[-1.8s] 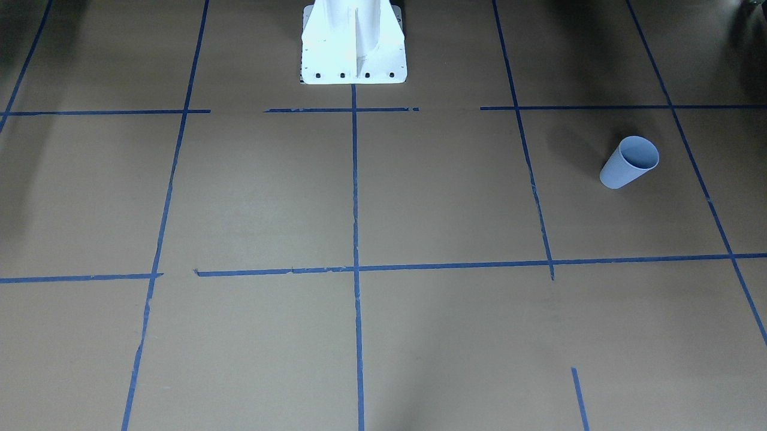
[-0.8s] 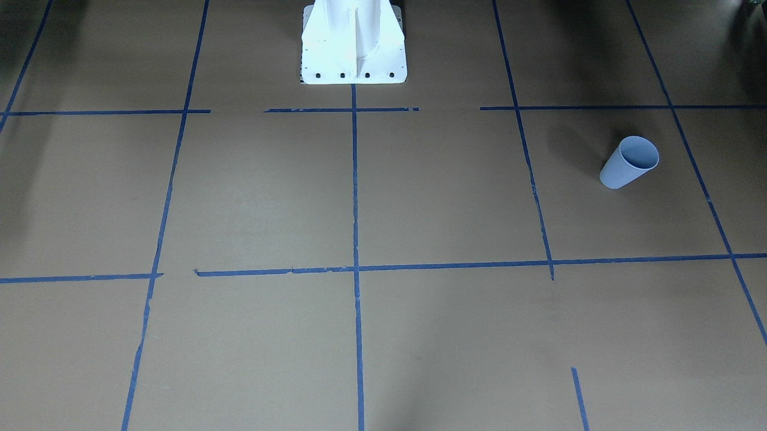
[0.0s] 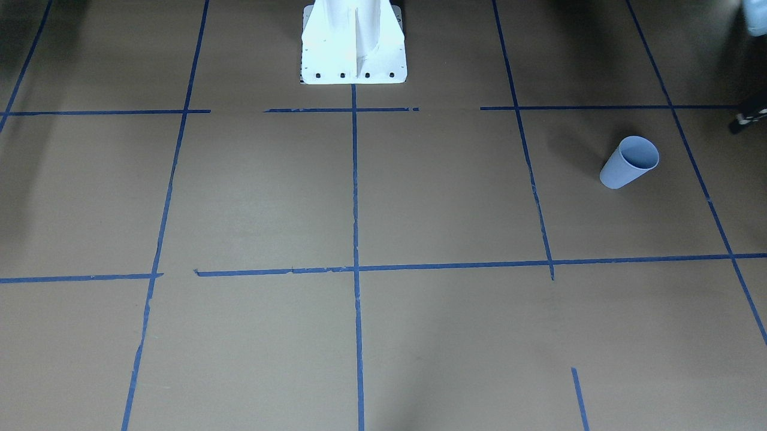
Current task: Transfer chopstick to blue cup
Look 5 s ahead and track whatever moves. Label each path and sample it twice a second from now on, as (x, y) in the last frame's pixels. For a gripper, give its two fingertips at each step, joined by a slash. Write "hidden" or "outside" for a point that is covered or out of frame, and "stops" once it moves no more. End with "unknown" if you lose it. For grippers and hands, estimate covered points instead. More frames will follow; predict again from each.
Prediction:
blue cup: (629, 162) (629, 162) (629, 162) (624, 160) (600, 153) (576, 147) (535, 149) (467, 164) (400, 180) (354, 190) (356, 189)
robot's left gripper: outside/(734, 129) (700, 139)/(663, 137) (676, 146)/(640, 144) (662, 158)/(628, 155) (648, 160)/(634, 159) (622, 148)/(621, 148) (530, 140)/(528, 140) (420, 166)/(418, 166) (382, 185)/(380, 185) (375, 185)/(370, 185) (393, 184)/(359, 185)

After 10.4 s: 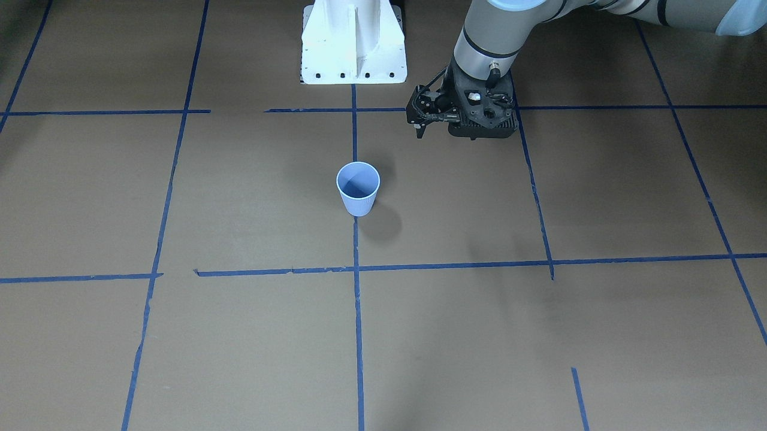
pink chopstick: hidden hidden hidden hidden (201, 144) (247, 147) (335, 152) (351, 157) (349, 181) (348, 194) (348, 194)
robot's left gripper: (469, 137)/(421, 136) (470, 137)/(422, 136) (488, 144)/(440, 142) (540, 157)/(490, 152) (635, 169)/(581, 160) (717, 169)/(659, 158) (741, 165)/(681, 155) (742, 163)/(682, 153) (742, 164)/(682, 154) (743, 164)/(683, 154) (766, 158)/(707, 150)
robot's right gripper: outside outside outside outside (93, 163)/(87, 162) (271, 143)/(265, 143) (346, 154)/(340, 154) (350, 159)/(345, 159) (358, 156)/(340, 156) (363, 140)/(307, 139) (233, 125)/(173, 126)

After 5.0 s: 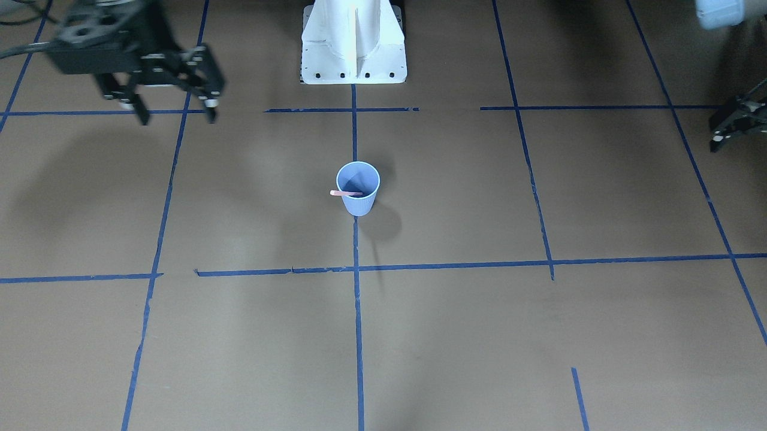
robot's left gripper: outside/(711, 148) outside/(766, 143) outside outside outside outside outside outside outside stops
robot's right gripper: (219, 124)/(159, 126) (35, 135)/outside outside outside outside stops

